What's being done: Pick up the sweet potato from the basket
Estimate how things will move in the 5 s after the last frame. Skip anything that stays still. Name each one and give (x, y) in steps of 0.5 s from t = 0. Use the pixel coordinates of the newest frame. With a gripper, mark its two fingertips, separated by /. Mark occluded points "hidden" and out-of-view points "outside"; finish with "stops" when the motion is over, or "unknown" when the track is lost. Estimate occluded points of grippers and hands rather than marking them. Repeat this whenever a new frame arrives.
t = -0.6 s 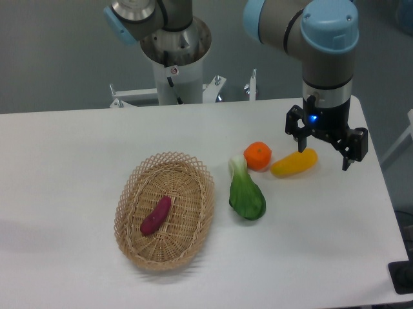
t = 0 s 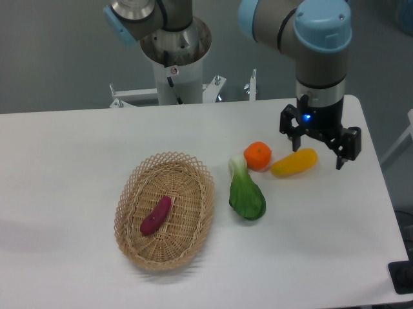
purple sweet potato: (156, 216) (156, 216) (156, 216) (156, 216) (156, 216) (156, 216) (152, 215) (160, 214) (185, 214) (247, 198) (307, 178)
gripper: (341, 164)/(300, 148) (274, 176)/(236, 164) (214, 194)/(178, 184) (178, 216)/(146, 203) (169, 218)/(139, 204) (170, 218)/(141, 205) (165, 217)/(149, 210) (161, 216)/(153, 212) (189, 216)/(181, 212) (258, 199)/(248, 195) (325, 176)/(314, 171)

